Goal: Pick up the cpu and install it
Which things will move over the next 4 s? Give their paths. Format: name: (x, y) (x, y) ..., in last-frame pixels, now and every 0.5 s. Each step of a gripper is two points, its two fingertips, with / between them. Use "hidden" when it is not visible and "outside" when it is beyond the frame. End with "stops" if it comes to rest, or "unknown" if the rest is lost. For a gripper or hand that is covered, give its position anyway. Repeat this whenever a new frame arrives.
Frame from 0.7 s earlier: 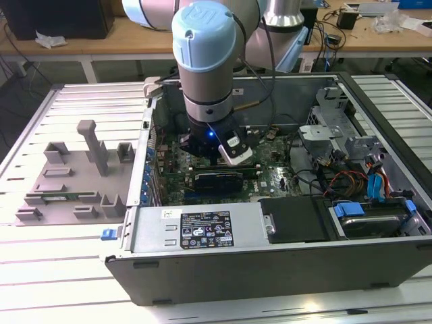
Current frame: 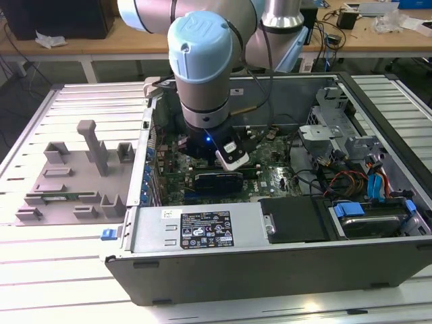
gripper: (214, 165)/(214, 165) (209, 162)/(209, 162) (209, 162)/(209, 162) (209, 161)/(209, 161) (209, 158)/(209, 158) (210, 159)/(209, 159) (218, 160)/(218, 160) (224, 157)/(224, 157) (227, 149)/(227, 149)

